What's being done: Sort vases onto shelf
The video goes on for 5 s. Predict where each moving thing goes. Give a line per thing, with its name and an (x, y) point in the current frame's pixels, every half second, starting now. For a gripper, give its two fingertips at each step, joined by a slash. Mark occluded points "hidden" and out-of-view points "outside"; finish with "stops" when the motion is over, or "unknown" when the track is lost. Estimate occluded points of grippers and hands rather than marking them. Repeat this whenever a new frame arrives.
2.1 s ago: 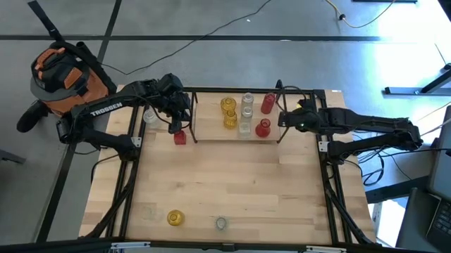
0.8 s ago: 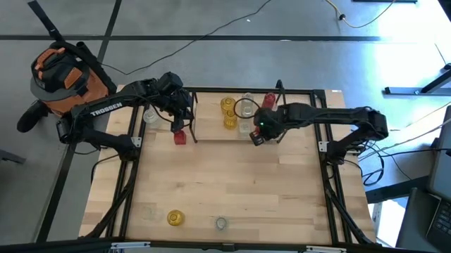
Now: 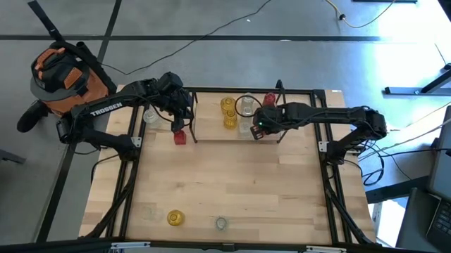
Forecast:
round red glass vase: (263, 129) (263, 127) (264, 125) (264, 123) (266, 122) (266, 121) (266, 120) (266, 120) (266, 120) (266, 120) hidden
square red glass vase: (180, 137) (180, 137) (180, 137) (180, 137) (180, 137) (180, 137) (180, 137) (180, 137) (178, 136) (174, 133) (195, 129)
robot's left gripper: (194, 117)/(194, 117) (194, 117)/(194, 117) (194, 118)/(194, 118) (194, 118)/(194, 118) (194, 118)/(194, 118) (193, 118)/(193, 118) (174, 123)/(174, 123) (173, 120)/(175, 124) (174, 126)/(177, 130) (164, 131)/(164, 131) (188, 118)/(189, 119)
robot's right gripper: (266, 127)/(266, 127) (268, 123)/(268, 123) (257, 127)/(257, 127) (261, 119)/(261, 119) (263, 117)/(263, 117) (262, 118)/(262, 118) (271, 94)/(271, 94) (270, 96)/(270, 96) (270, 101)/(270, 101) (271, 101)/(271, 101) (266, 110)/(266, 110)

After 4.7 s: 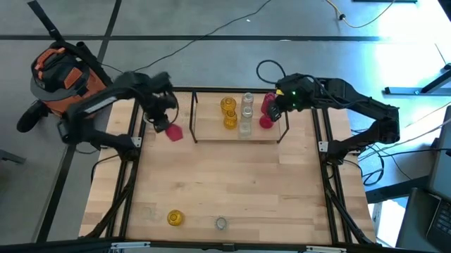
square red glass vase: (173, 131) (210, 128) (223, 130) (227, 139) (231, 134) (231, 132) (237, 125) (264, 139) (261, 138) (264, 140) (266, 138)
robot's left gripper: (167, 127)/(168, 127) (205, 121)/(205, 121) (217, 125)/(217, 126) (220, 133)/(220, 134) (227, 131)/(227, 131) (226, 126)/(227, 129) (206, 120)/(207, 126) (206, 106)/(207, 112) stops
robot's right gripper: (270, 103)/(270, 103) (252, 121)/(252, 121) (234, 136)/(240, 120) (227, 143)/(230, 127) (226, 144)/(228, 129) (227, 140)/(229, 131) (232, 133)/(237, 125) (255, 136)/(262, 132) (253, 137)/(261, 134) (260, 138)/(269, 136) (259, 138)/(268, 137)

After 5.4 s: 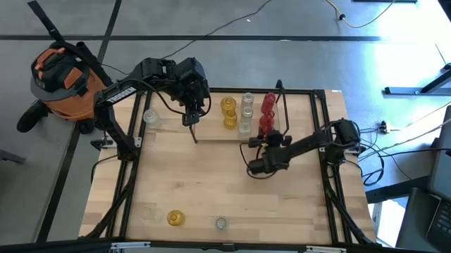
robot's left gripper: (204, 107)/(205, 113) (204, 108)/(205, 114) (204, 117)/(204, 123) (204, 117)/(204, 123) (204, 117)/(204, 123) (205, 117)/(204, 123) (204, 116)/(204, 122) (203, 107)/(203, 112) stops
robot's right gripper: (261, 128)/(269, 128) (261, 128)/(269, 128) (260, 128)/(270, 129) (259, 125)/(268, 125) (260, 122)/(269, 122) (259, 115)/(269, 114) (269, 106)/(277, 106) (263, 145)/(263, 145) (255, 145)/(255, 145) (255, 139)/(255, 139) (257, 133)/(257, 133)

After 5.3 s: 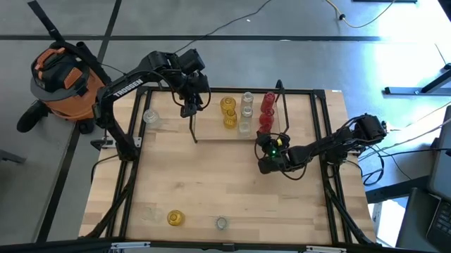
robot's right gripper: (258, 132)/(258, 132) (260, 131)/(260, 131) (262, 131)/(262, 131) (257, 129)/(257, 129) (266, 135)/(266, 135) (268, 131)/(268, 131) (268, 137)/(268, 137) (265, 134)/(265, 134) (268, 133)/(268, 133) (278, 142)/(282, 142) (279, 139)/(290, 140)

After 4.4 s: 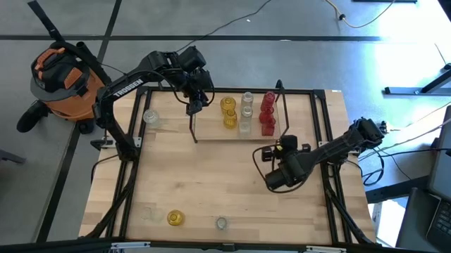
robot's left gripper: (208, 101)/(208, 106) (208, 102)/(209, 107) (208, 103)/(208, 107) (207, 104)/(207, 108) (208, 104)/(208, 109) (207, 104)/(208, 109) (208, 104)/(208, 108) (208, 104)/(208, 108) (206, 106)/(206, 110) (206, 106)/(205, 110) (194, 105)/(194, 110)
robot's right gripper: (278, 141)/(279, 141) (278, 142)/(289, 143) (277, 132)/(285, 132) (280, 128)/(286, 128) (282, 131)/(283, 131) (280, 135)/(281, 135) (280, 135)/(282, 135) (281, 134)/(282, 134) (279, 131)/(284, 132) (281, 127)/(292, 127) (283, 89)/(295, 86)

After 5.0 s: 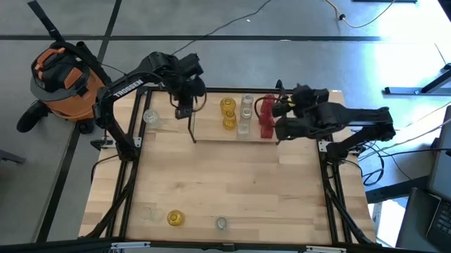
clear glass vase: (152, 119) (152, 119) (152, 119) (152, 119) (152, 119) (152, 119) hidden hidden (209, 103) (212, 104) (212, 105)
robot's left gripper: (194, 105)/(194, 110) (169, 100)/(172, 103) (151, 108)/(156, 111) (151, 108)/(158, 111) (152, 117)/(158, 119) (161, 123)/(163, 124) (174, 80)/(176, 81) (201, 86)/(202, 88) (206, 99)/(206, 101) (209, 106)/(210, 107) (208, 107)/(209, 110)
robot's right gripper: (283, 89)/(295, 86) (295, 77)/(307, 73) (294, 78)/(306, 74) (285, 80)/(296, 76) (285, 81)/(295, 77) (284, 82)/(295, 77) (283, 81)/(293, 76) stops

